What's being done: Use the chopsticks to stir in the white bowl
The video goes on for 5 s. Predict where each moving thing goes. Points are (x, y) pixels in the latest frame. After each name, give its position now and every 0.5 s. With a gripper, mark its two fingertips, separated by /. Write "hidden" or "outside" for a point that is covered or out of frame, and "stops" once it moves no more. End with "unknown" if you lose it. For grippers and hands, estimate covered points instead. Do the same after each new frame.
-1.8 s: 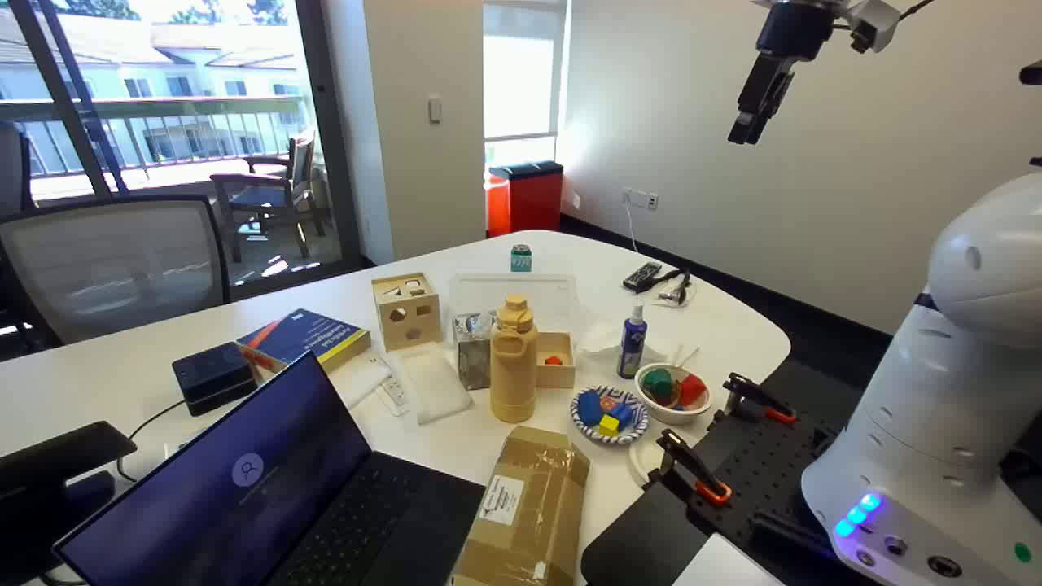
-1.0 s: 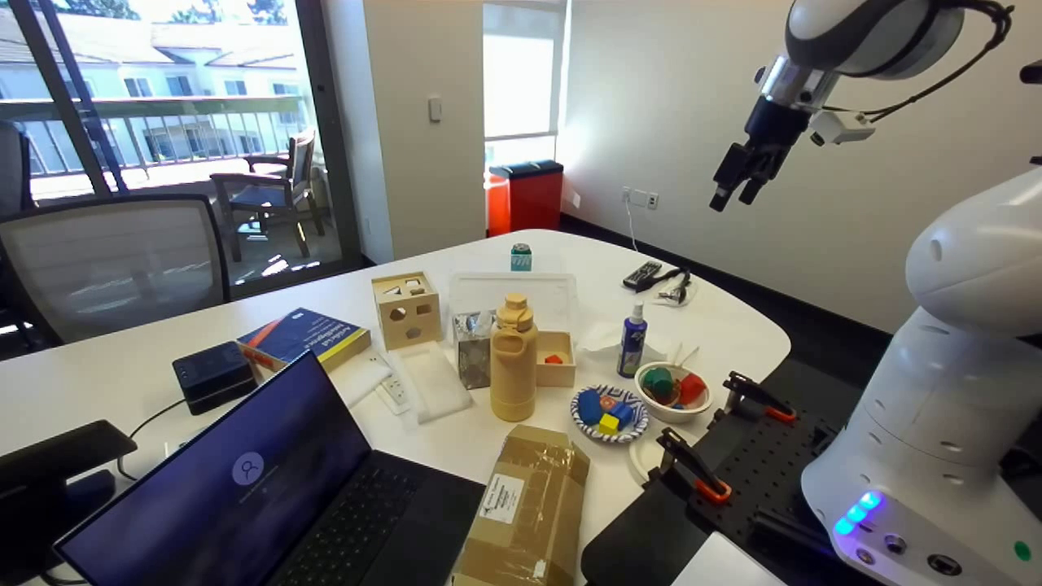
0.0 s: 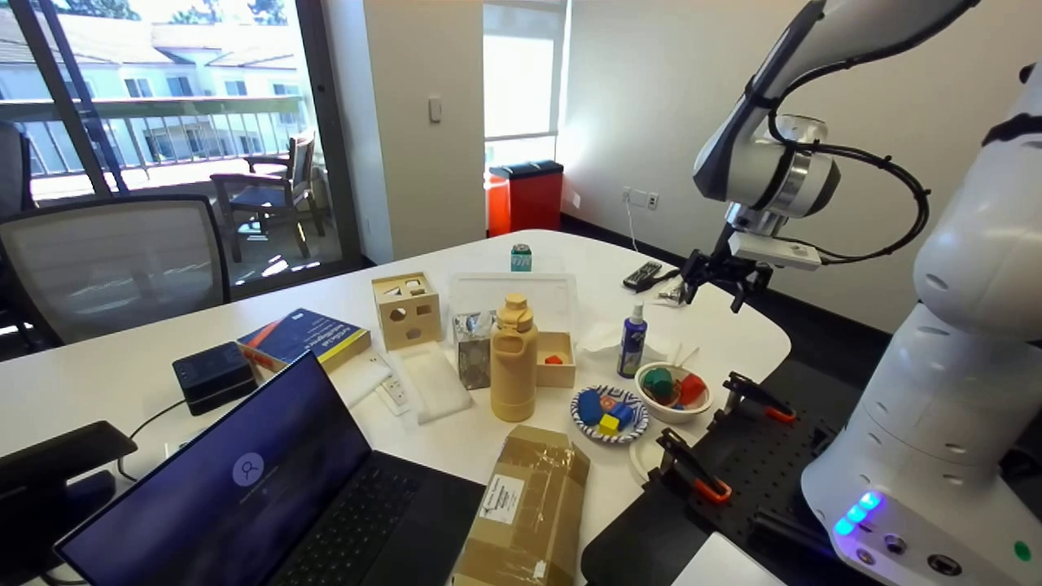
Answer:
gripper: (733, 310)/(691, 303) (741, 322)/(699, 309) (741, 329)/(699, 316) (728, 348)/(686, 337) (718, 360)/(678, 351) (707, 369)/(678, 362) (695, 371)/(688, 370) (695, 372)/(690, 371) (733, 349)/(727, 350) (720, 317)/(714, 317) (699, 346)/(692, 345)

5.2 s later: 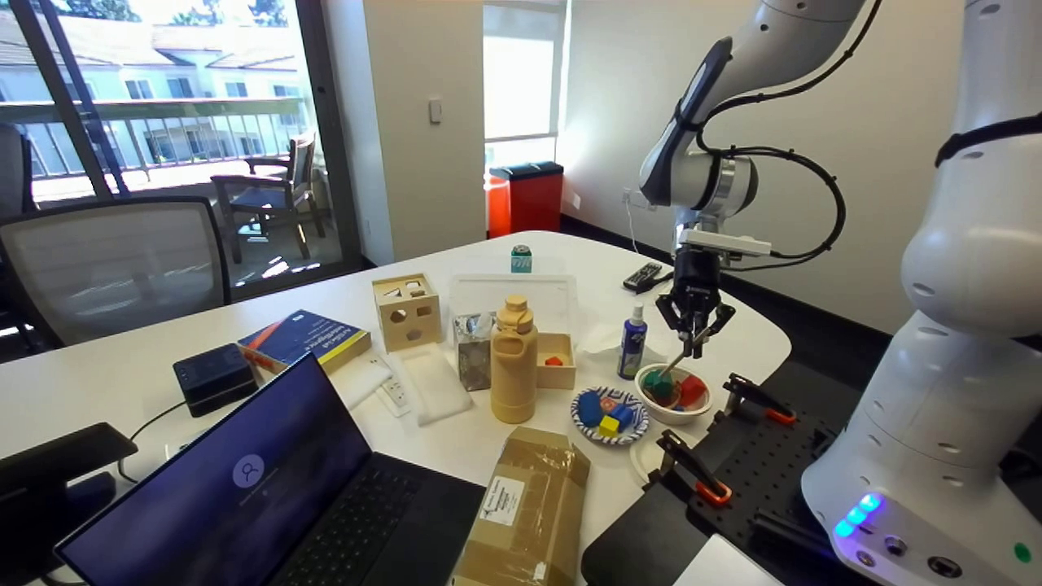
wooden chopstick: (676, 361) (675, 380) (687, 386) (675, 382) (668, 384) (684, 387) (681, 387) (677, 391) (678, 394) (674, 396) (669, 397)
white bowl: (672, 394) (675, 394) (672, 396) (666, 387) (662, 387) (662, 390) (657, 389) (654, 393) (656, 393) (653, 391) (647, 391)
red block: (690, 389) (697, 389) (695, 386) (689, 380) (683, 380) (673, 375) (660, 370) (663, 376) (659, 376) (647, 371) (646, 372)
green block: (658, 384) (659, 384) (654, 387) (650, 379) (644, 379) (642, 382) (636, 384) (632, 385) stops
gripper: (696, 358)/(689, 356) (689, 380)/(682, 378) (692, 394)/(686, 391) (679, 391)/(673, 389) (670, 393)/(664, 390) (687, 402)/(681, 399) (687, 403)/(680, 400) (683, 407)/(676, 404) (687, 408)/(680, 405) (684, 408)/(677, 406) (676, 410)/(670, 407)

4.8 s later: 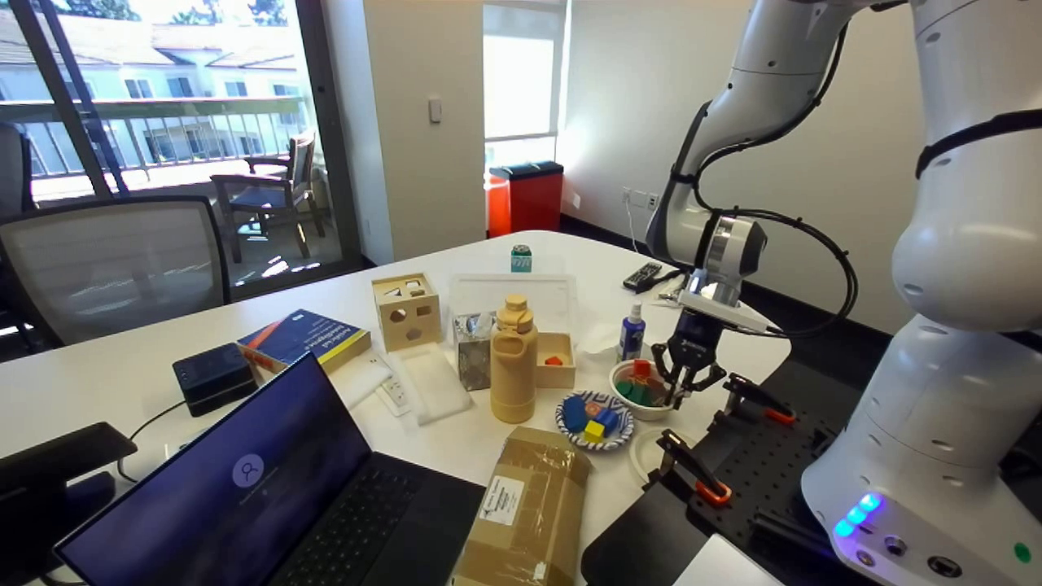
wooden chopstick: (668, 396) (671, 399) (672, 397) (668, 394) (664, 392) (665, 391) (669, 391) (677, 381) (683, 366) (688, 346) (698, 365)
gripper: (676, 409)/(670, 406) (679, 412)/(673, 409) (683, 412)/(676, 409) (677, 406)/(671, 404) (671, 403)/(665, 400) (674, 407)/(669, 404) (679, 404)/(673, 401) (684, 402)/(678, 399) (694, 371)/(688, 368) (692, 353)/(686, 351) (702, 368)/(696, 367)

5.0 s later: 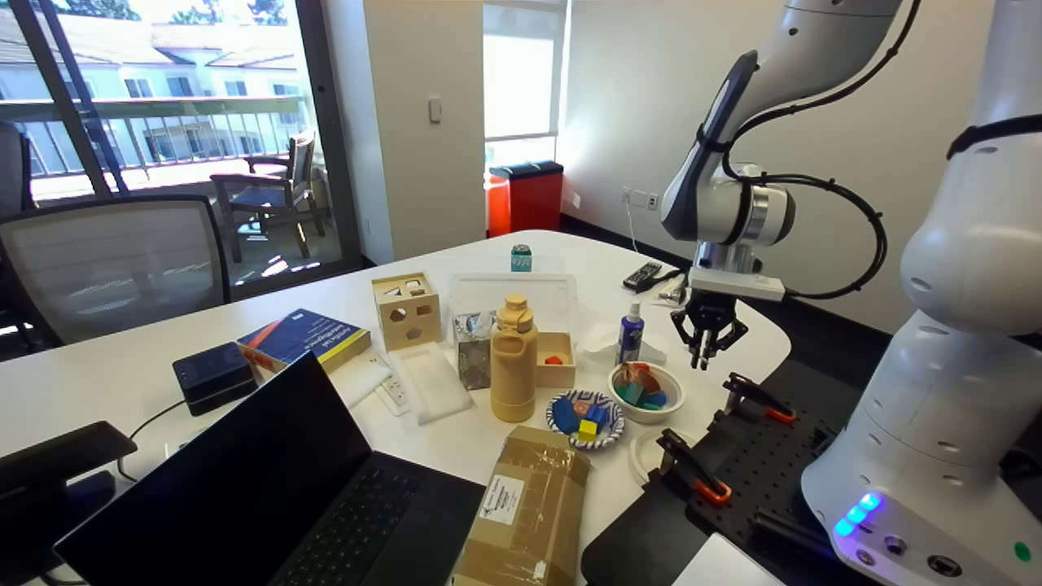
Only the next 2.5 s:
wooden chopstick: (698, 365) (687, 372) (679, 380) (688, 383) (698, 386) (703, 387)
gripper: (702, 368)/(696, 367) (691, 372)/(685, 371) (676, 378)/(671, 377) (675, 377)/(656, 373) (691, 374)/(651, 364) (690, 373)/(649, 363)

